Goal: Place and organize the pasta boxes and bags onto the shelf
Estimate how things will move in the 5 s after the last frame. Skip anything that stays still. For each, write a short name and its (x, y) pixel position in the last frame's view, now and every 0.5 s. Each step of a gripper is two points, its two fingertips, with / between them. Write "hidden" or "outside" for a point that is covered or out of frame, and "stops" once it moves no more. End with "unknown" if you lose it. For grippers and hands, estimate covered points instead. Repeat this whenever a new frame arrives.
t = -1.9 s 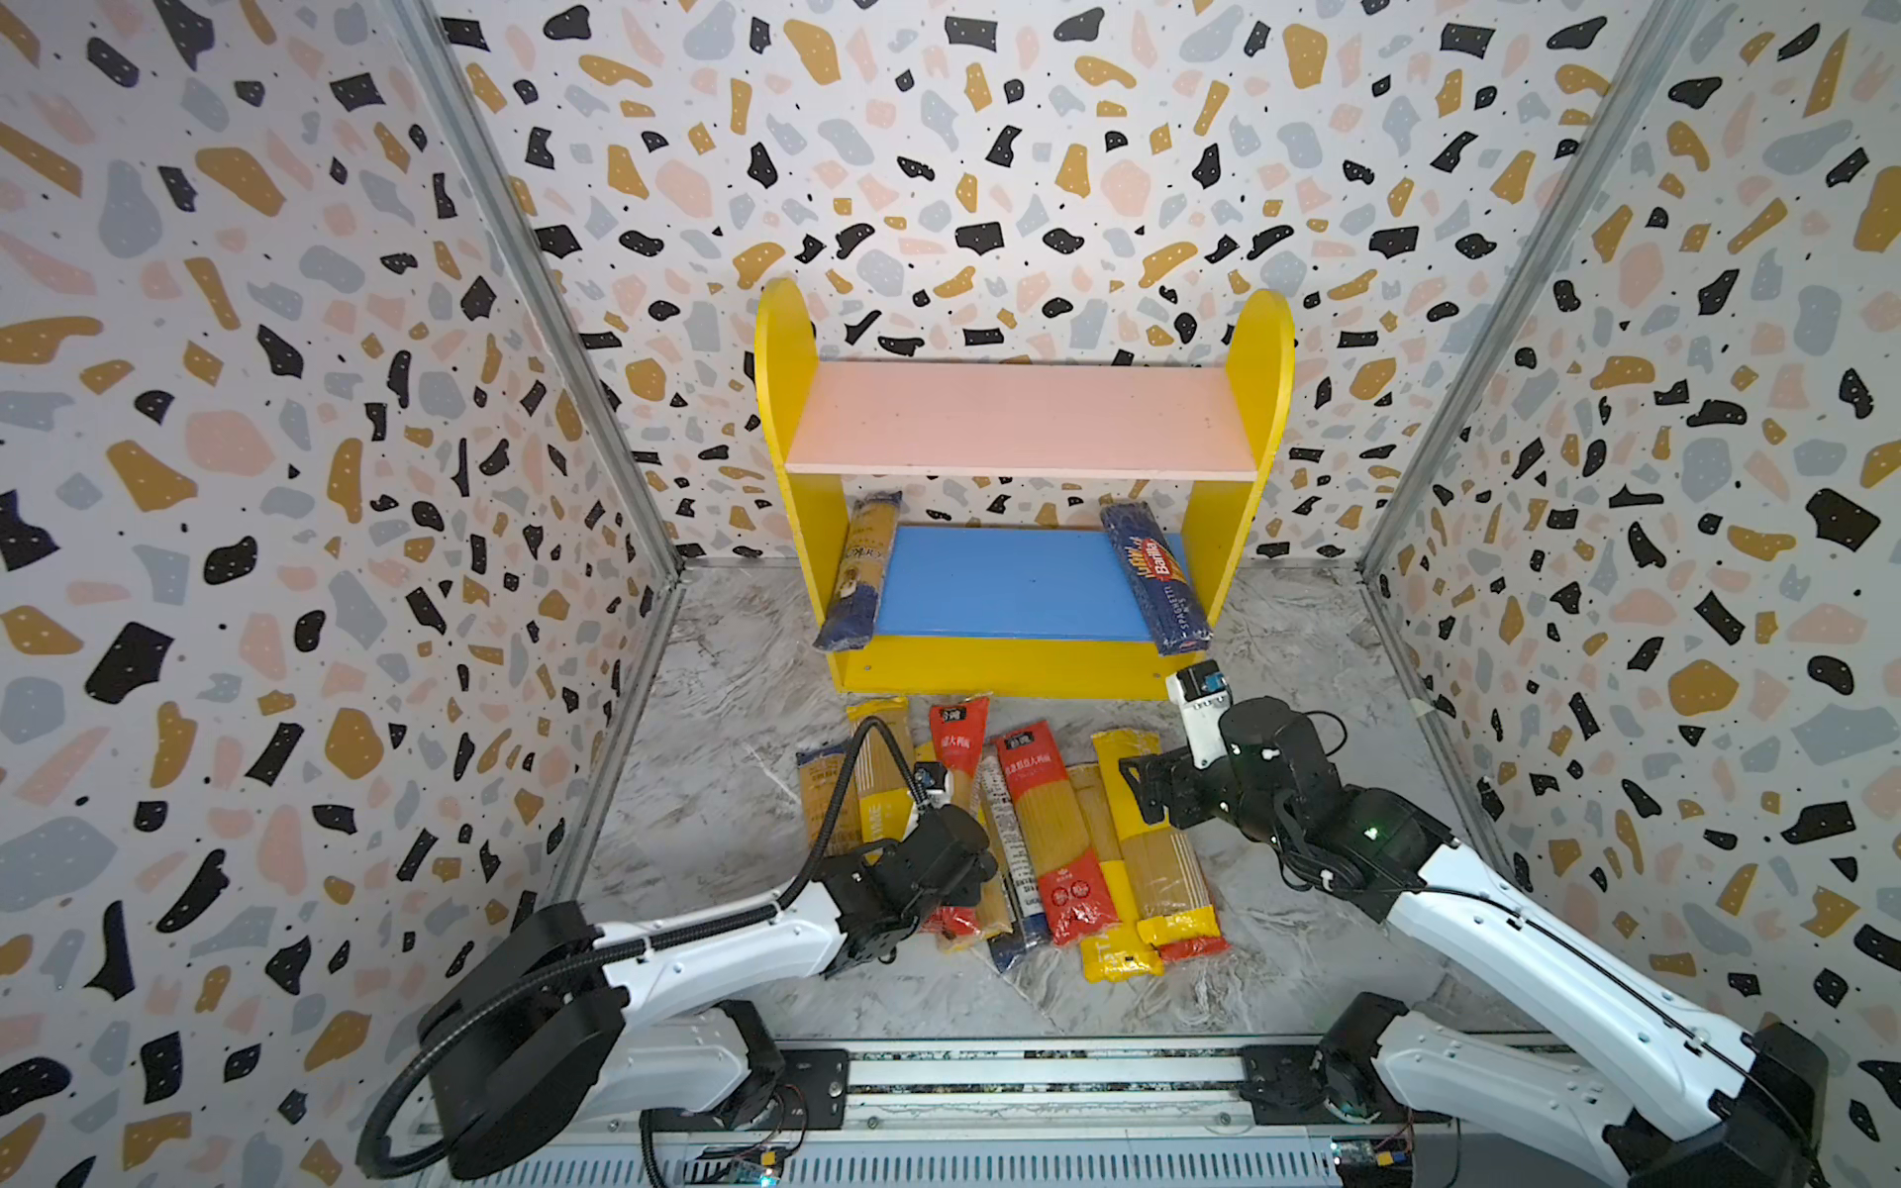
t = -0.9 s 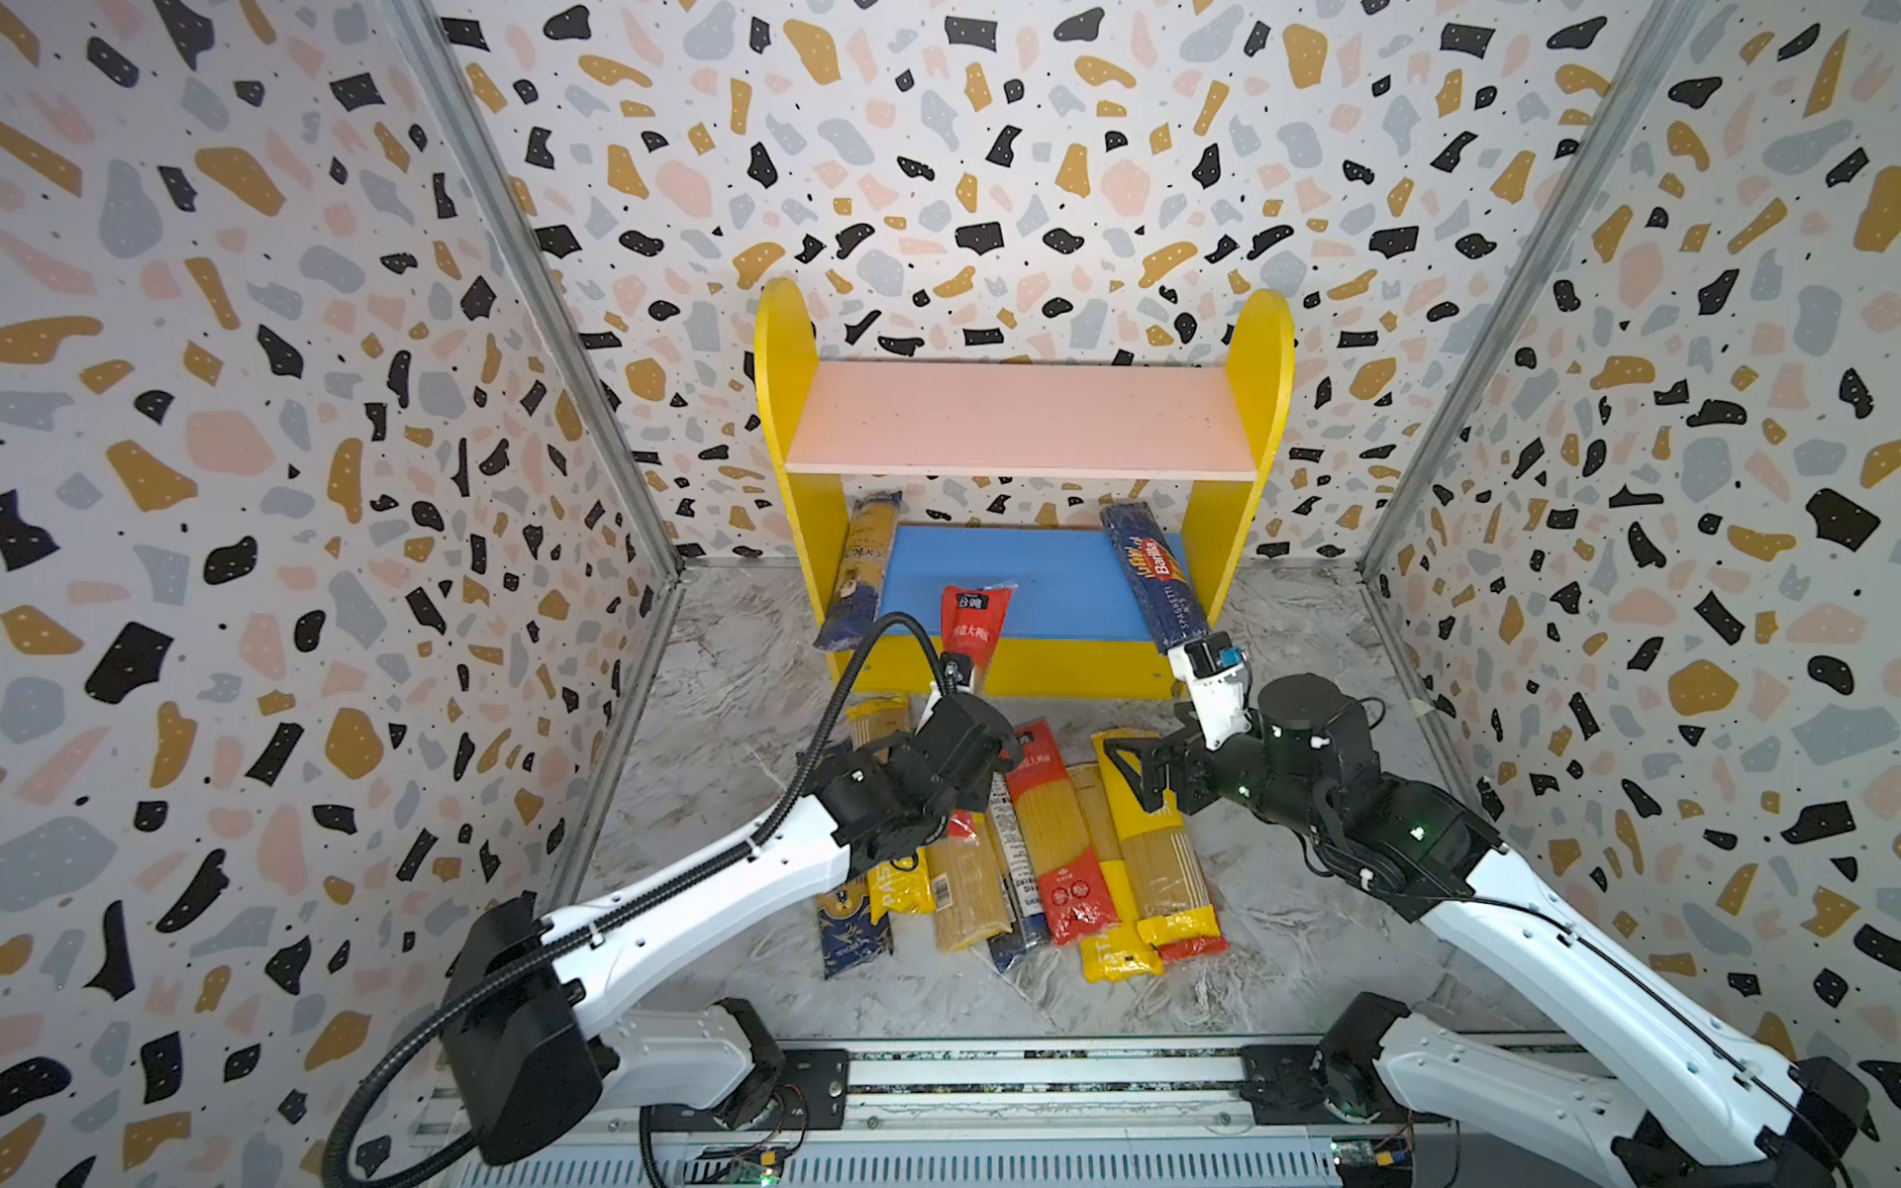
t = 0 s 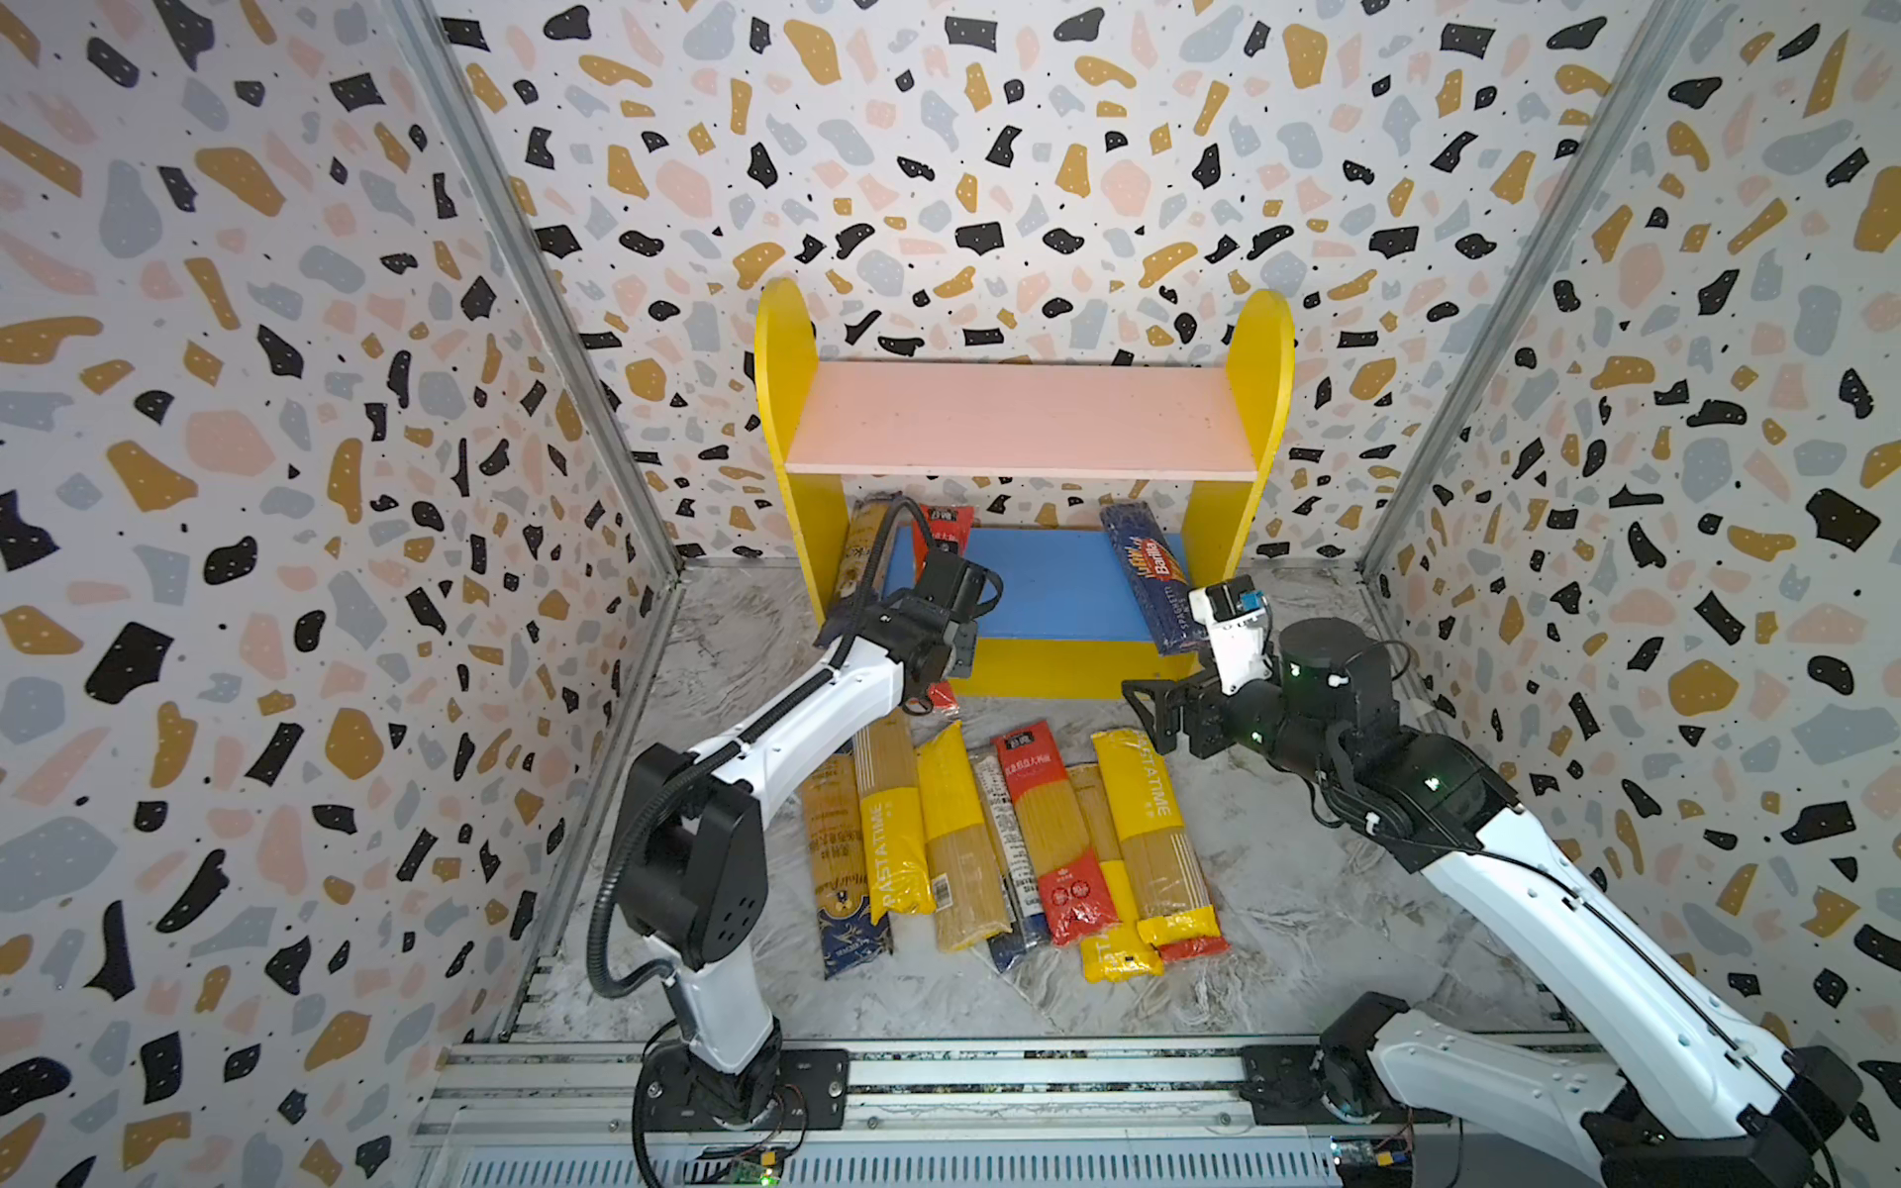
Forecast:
robot's left gripper: (923, 633)/(940, 636) (913, 593)/(929, 595) (899, 580)/(941, 586) (890, 589)/(948, 592) (888, 664)/(949, 665) (854, 824)/(915, 818) (865, 850)/(924, 841) (875, 847)/(932, 839) (896, 835)/(926, 830) (888, 852)/(902, 850) (884, 855)/(899, 855)
robot's right gripper: (1124, 686)/(1193, 658) (1141, 674)/(1211, 650) (1138, 670)/(1207, 648) (1137, 671)/(1205, 650) (1133, 694)/(1200, 672) (1093, 749)/(1160, 722) (1091, 769)/(1158, 742) stops

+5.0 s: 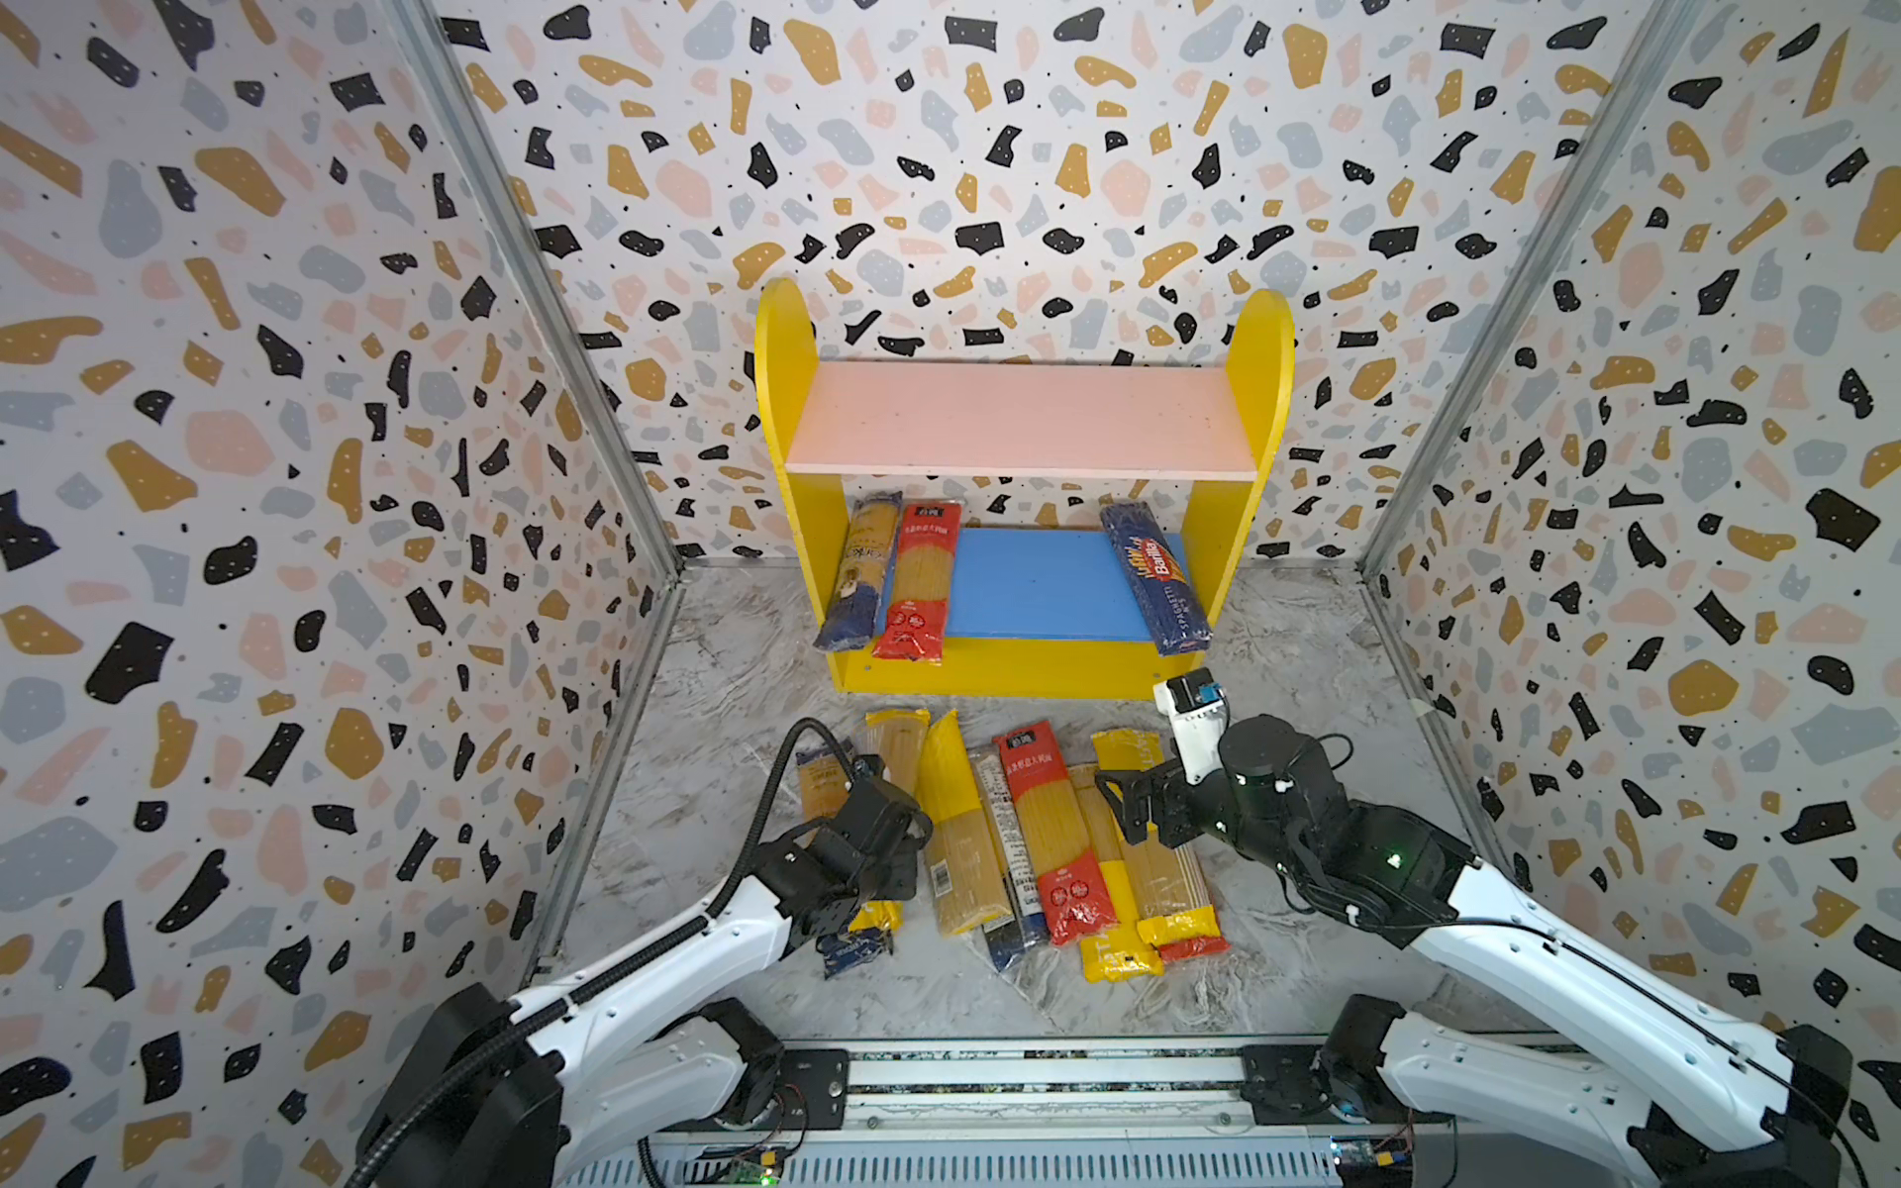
narrow yellow spaghetti bag: (885, 820) (909, 805) (933, 781) (972, 702) (1002, 620) (993, 577) stops
robot's left gripper: (884, 855)/(899, 855) (903, 841)/(918, 843) (927, 815)/(941, 817) (969, 739)/(984, 741) (1003, 655)/(1017, 658) (982, 584)/(996, 586) (989, 581)/(1013, 583) (981, 576)/(1010, 576) (995, 611)/(1028, 611) (902, 729)/(948, 727) (824, 833)/(881, 817)
robot's right gripper: (1095, 776)/(1163, 748) (1094, 768)/(1161, 740) (1097, 766)/(1164, 738) (1119, 758)/(1187, 730) (1137, 744)/(1209, 718) (1166, 711)/(1243, 693) (1168, 706)/(1243, 689) (1167, 707)/(1242, 689) (1171, 711)/(1244, 694) (1138, 764)/(1206, 747) (1104, 786)/(1173, 764)

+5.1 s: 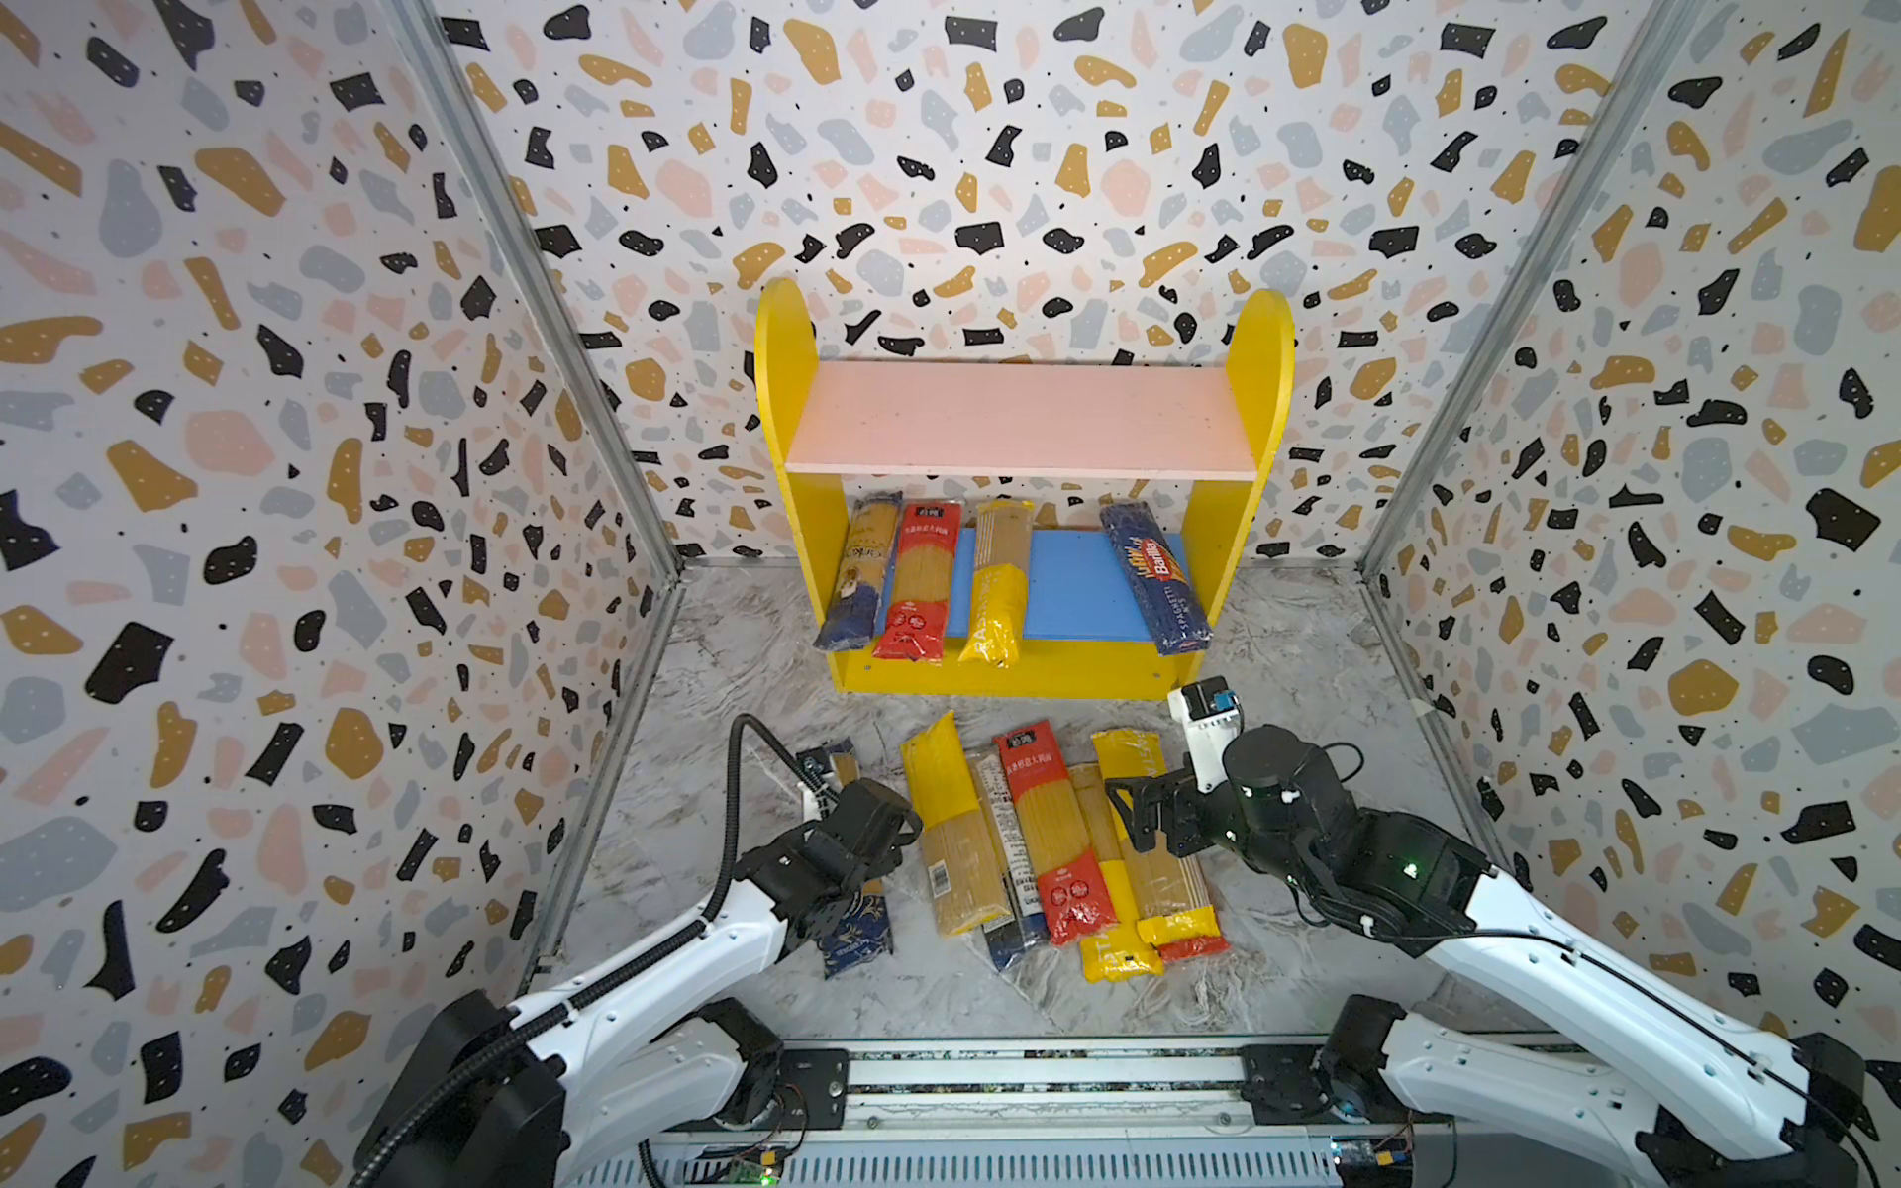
spaghetti bag with navy ends: (841, 858) (841, 858) (843, 857) (852, 853) (852, 855) (876, 818) (900, 781) (939, 734) (1042, 653) (1087, 589) (1062, 581)
robot's left gripper: (818, 843)/(877, 824) (803, 887)/(867, 859) (820, 874)/(873, 850) (878, 827)/(890, 821) (854, 862)/(867, 858) (863, 833)/(878, 830) (867, 803)/(882, 802) (933, 738)/(949, 737) (1040, 657)/(1055, 658) (1090, 590)/(1104, 589) (1073, 589)/(1087, 588)
robot's right gripper: (1106, 784)/(1176, 762) (1120, 771)/(1188, 748) (1137, 763)/(1203, 741) (1133, 764)/(1199, 742) (1126, 762)/(1191, 739) (1124, 752)/(1188, 729) (1127, 740)/(1192, 717) (1142, 735)/(1210, 714) (1177, 721)/(1249, 703) (1207, 702)/(1283, 689) (1218, 680)/(1297, 672)

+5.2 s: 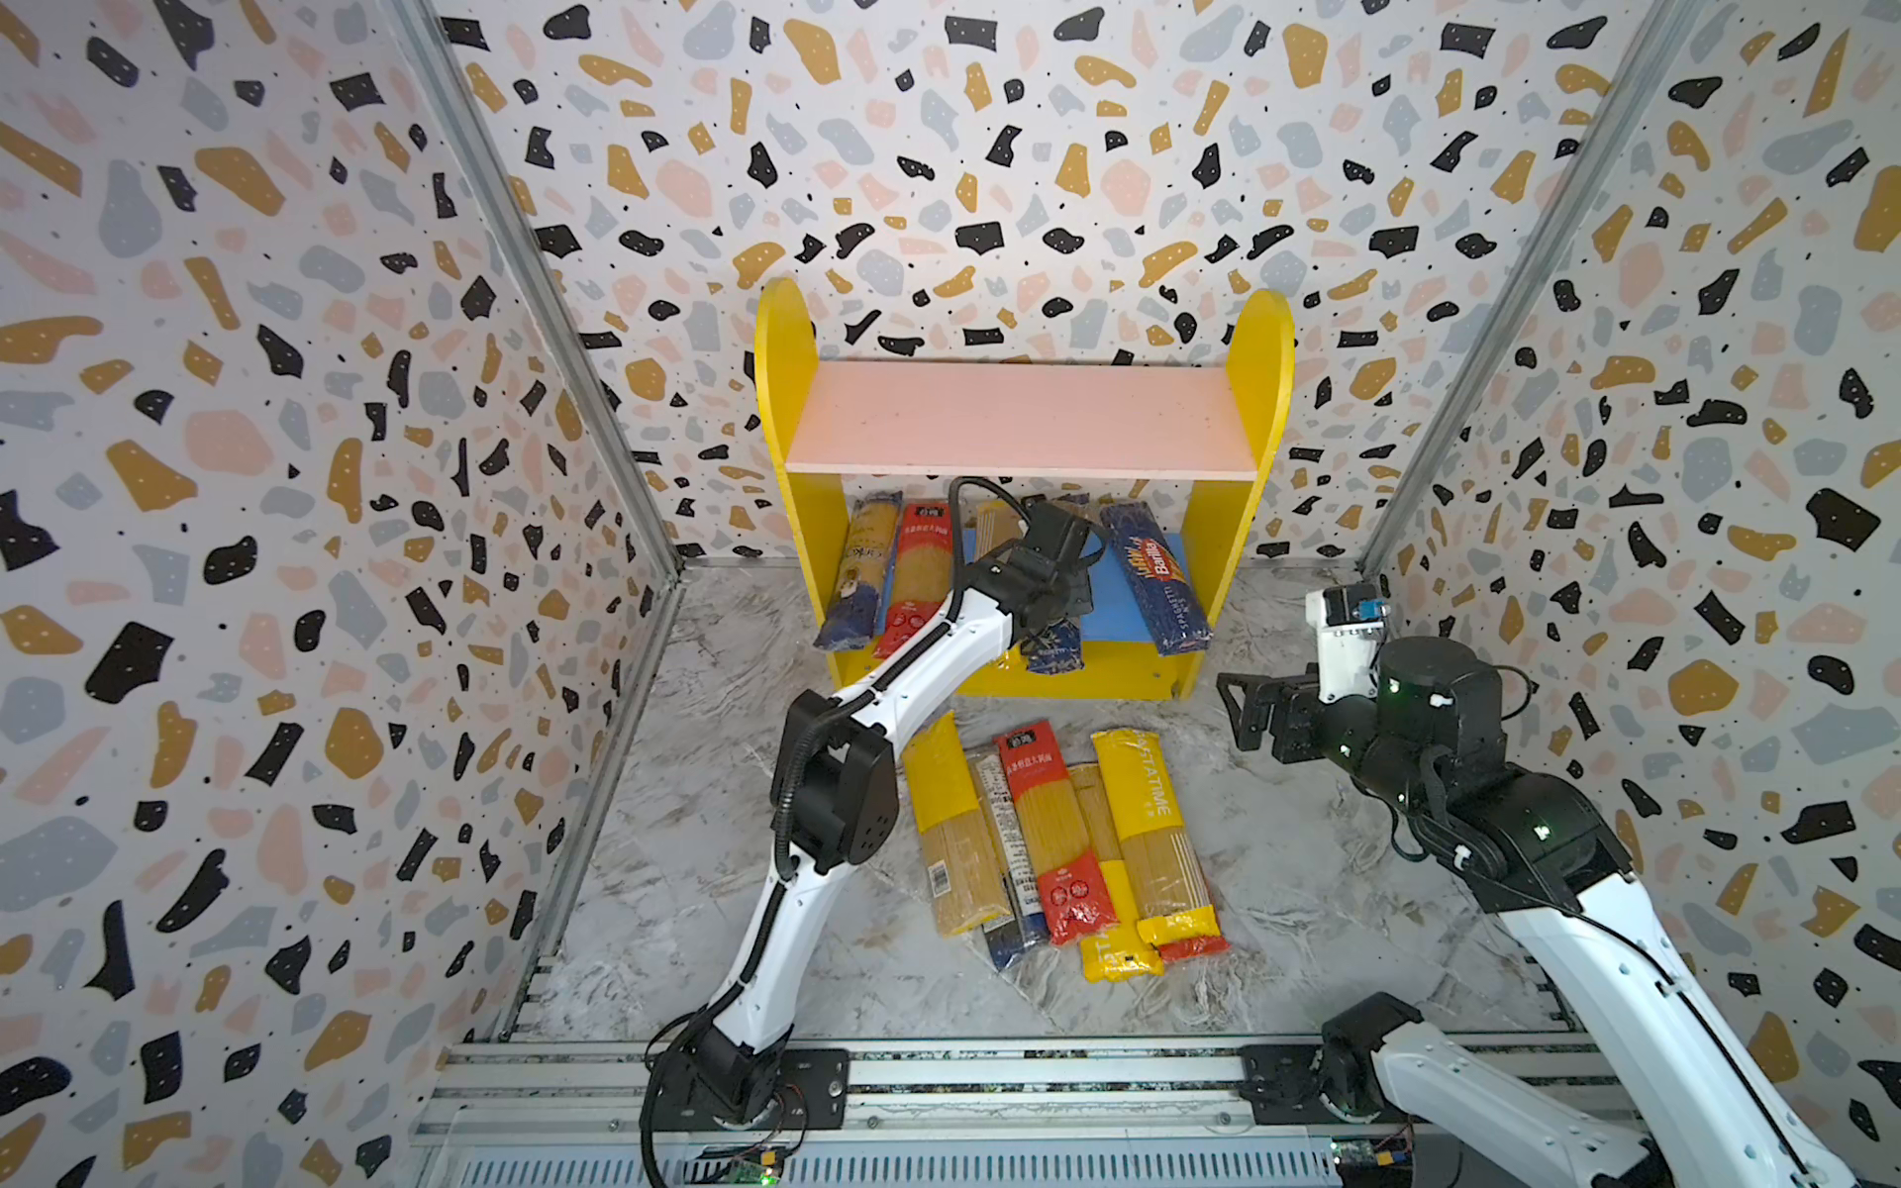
robot's left gripper: (1059, 588)/(1072, 586) (1038, 583)/(1051, 581) (1020, 578)/(1032, 576) (1013, 578)/(1057, 570) (1029, 583)/(1085, 577) (984, 698)/(1046, 697) (884, 806)/(947, 799) (869, 827)/(940, 817) (878, 773)/(958, 770) stops
robot's right gripper: (1219, 679)/(1298, 671) (1215, 679)/(1292, 670) (1205, 675)/(1281, 667) (1204, 674)/(1279, 666) (1209, 677)/(1285, 669) (1204, 733)/(1276, 729) (1136, 822)/(1203, 811) (1117, 846)/(1188, 841) (1119, 866)/(1182, 863) (1140, 865)/(1168, 865) (1149, 869)/(1174, 868)

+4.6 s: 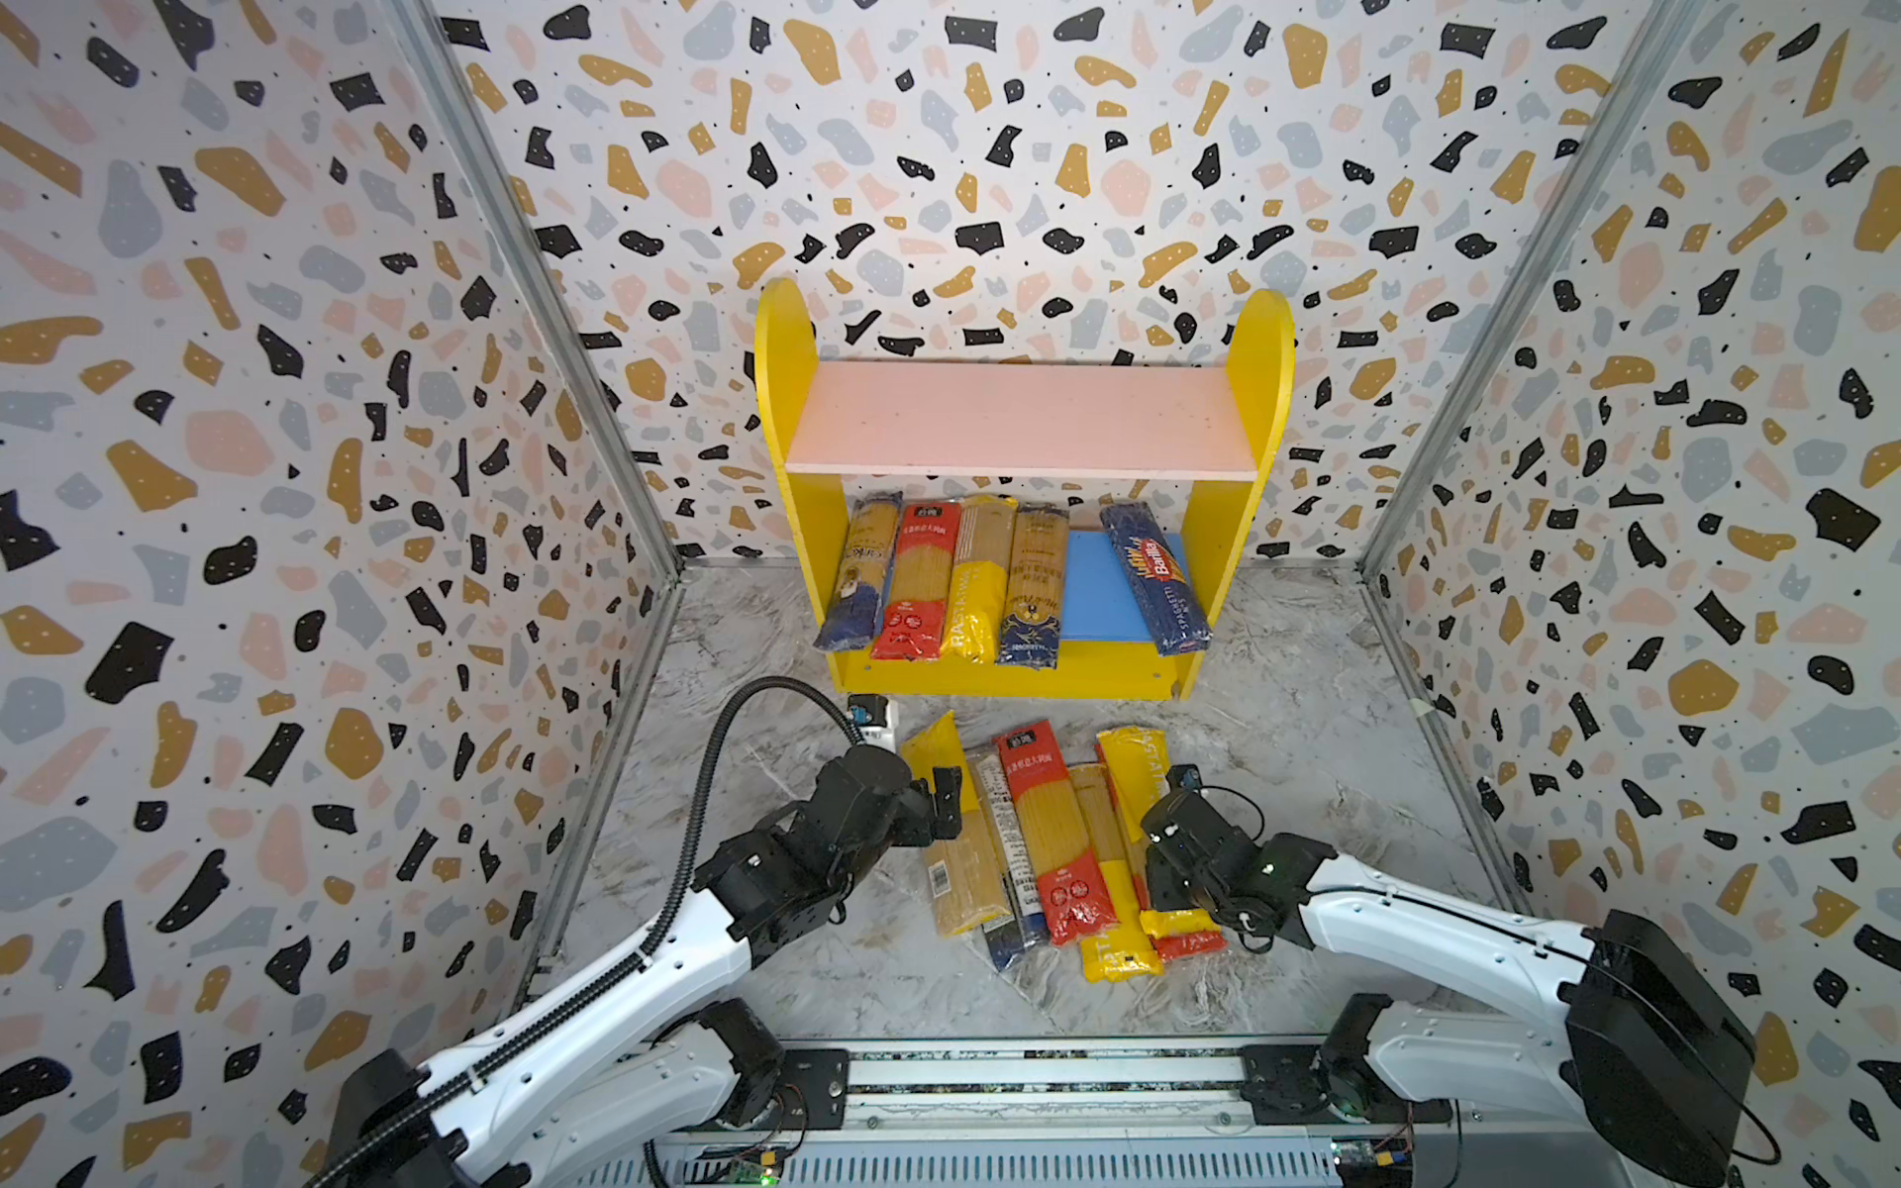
yellow spaghetti bag with window: (1155, 829) (1158, 835) (1146, 771) (1133, 707) (1122, 642) (1102, 598) (1099, 577) (1115, 567) (1115, 567) (1098, 572) (1096, 578)
robot's left gripper: (877, 775)/(958, 774) (873, 775)/(954, 775) (866, 767)/(949, 764) (867, 756)/(950, 753) (869, 737)/(954, 737) (871, 726)/(957, 728) (868, 716)/(955, 721) (862, 714)/(950, 721) (860, 713)/(948, 720) (851, 713)/(941, 719) (842, 723)/(931, 730)
robot's right gripper: (1141, 865)/(1169, 864) (1150, 864)/(1174, 862) (1140, 830)/(1162, 827) (1128, 762)/(1151, 759) (1113, 665)/(1136, 664) (1091, 630)/(1113, 630) (1085, 593)/(1106, 596) (1102, 589)/(1124, 592) (1110, 585)/(1132, 587) (1085, 591)/(1107, 593) (1064, 590)/(1124, 595)

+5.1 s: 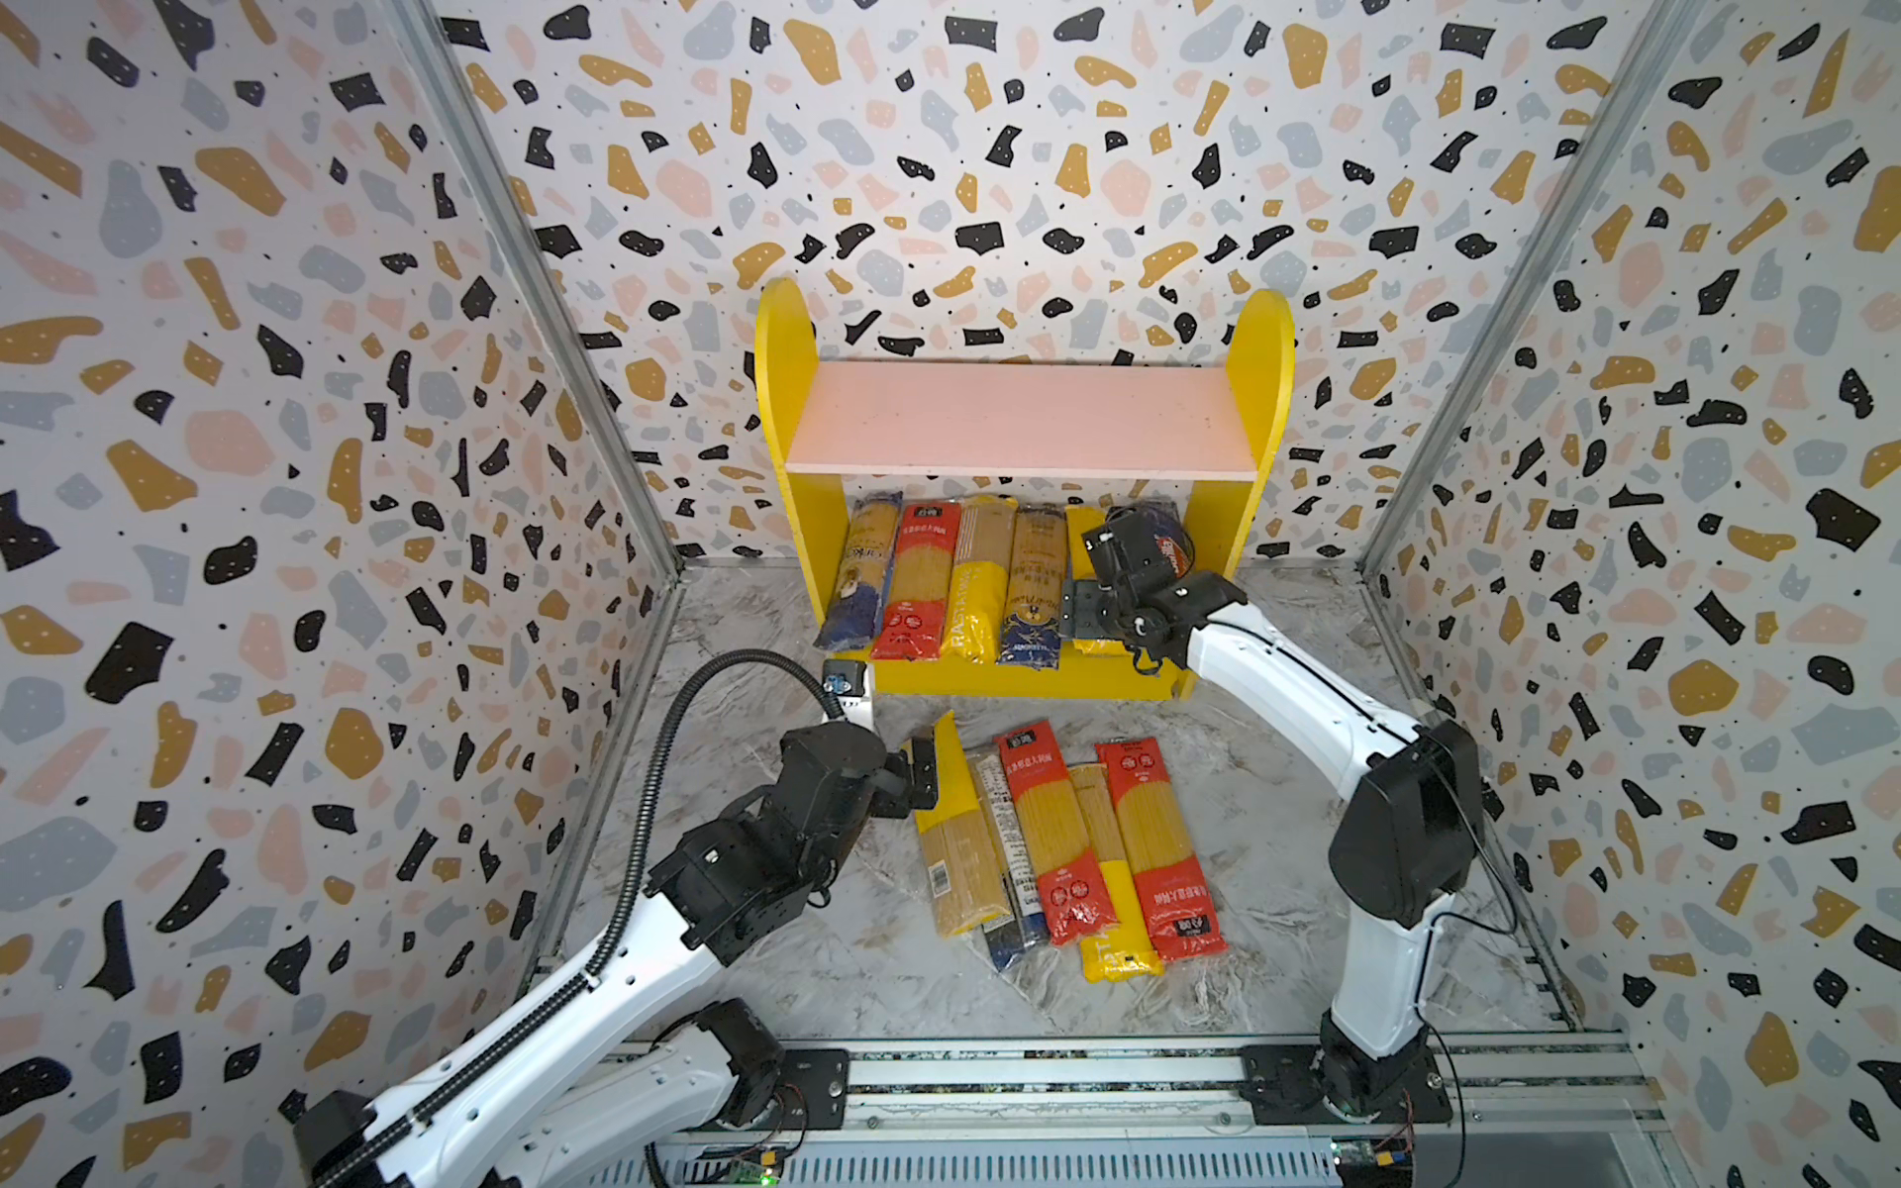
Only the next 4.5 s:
half-yellow, half-clear spaghetti bag: (956, 826) (956, 826) (956, 826) (956, 826) (956, 826) (959, 817) (937, 837) (921, 841) (918, 826) (924, 805)
robot's left gripper: (840, 728)/(929, 734) (841, 788)/(922, 781) (875, 864)/(946, 852) (908, 897)/(981, 890) (935, 884)/(1009, 877) (965, 868)/(1007, 863) (933, 890)/(963, 889) (900, 898)/(932, 899) (892, 865)/(924, 870) (892, 833)/(922, 841)
robot's right gripper: (1061, 599)/(1123, 604) (1037, 688)/(1115, 683) (1055, 806)/(1134, 790) (1096, 814)/(1174, 804) (1125, 819)/(1202, 812) (1142, 818)/(1218, 812) (1132, 819)/(1209, 811) (1122, 814)/(1199, 804) (1091, 806)/(1162, 782) (1086, 779)/(1158, 753)

